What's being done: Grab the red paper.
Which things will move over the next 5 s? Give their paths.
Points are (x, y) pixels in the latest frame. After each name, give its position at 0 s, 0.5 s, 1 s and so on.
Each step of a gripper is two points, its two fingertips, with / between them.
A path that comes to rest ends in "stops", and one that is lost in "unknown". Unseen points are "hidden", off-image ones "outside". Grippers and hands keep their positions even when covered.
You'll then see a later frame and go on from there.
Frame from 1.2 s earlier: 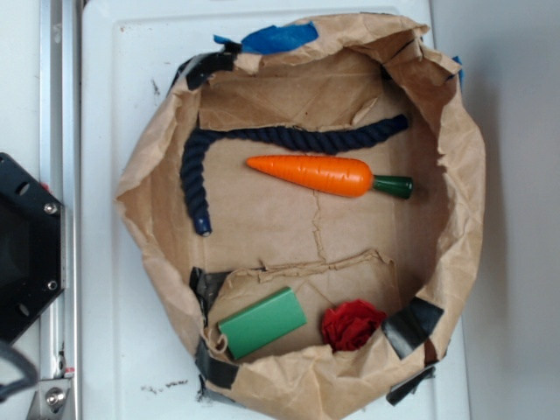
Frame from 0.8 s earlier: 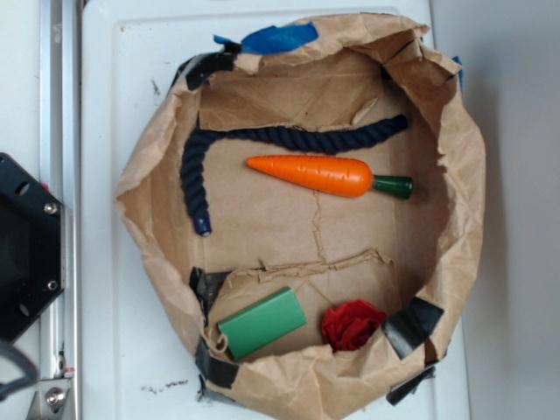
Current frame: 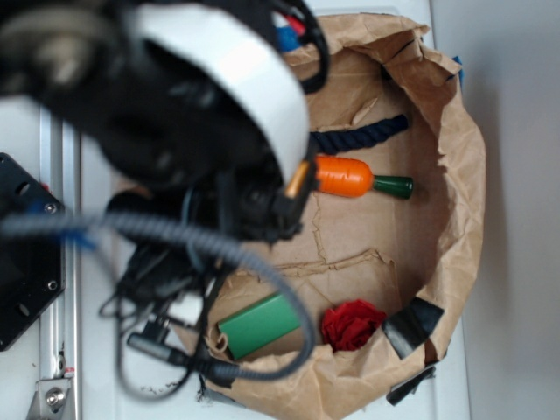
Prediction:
black robot gripper: (226, 223)/(273, 171) (264, 121)/(313, 71) (381, 48)/(424, 4) (337, 52)/(381, 7) (291, 199)/(339, 149) (298, 212)/(347, 161) (299, 206)/(348, 156) (302, 231)/(351, 180) (348, 243)/(397, 192) (339, 250)/(389, 199) (330, 256)/(380, 206)

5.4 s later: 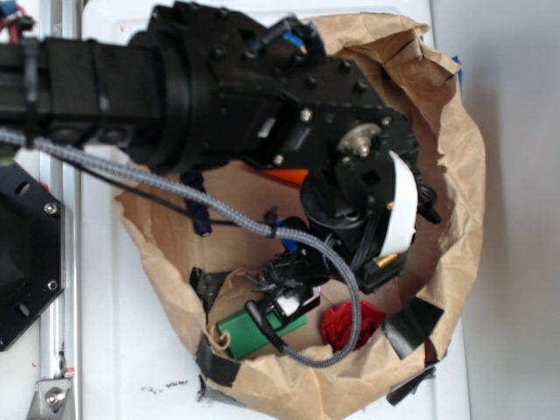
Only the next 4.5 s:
crumpled red paper: (353, 326) (353, 326) (353, 326) (353, 326) (353, 327) (343, 344) (333, 360) hidden (344, 369) (336, 345)
black robot gripper: (322, 261)/(373, 212) (322, 261)/(373, 212) (322, 261)/(373, 212) (322, 261)/(373, 212) (325, 263)/(375, 214) (315, 303)/(366, 257) (307, 351)/(358, 307) (317, 375)/(367, 331) (324, 384)/(365, 349) (315, 357)/(355, 322)

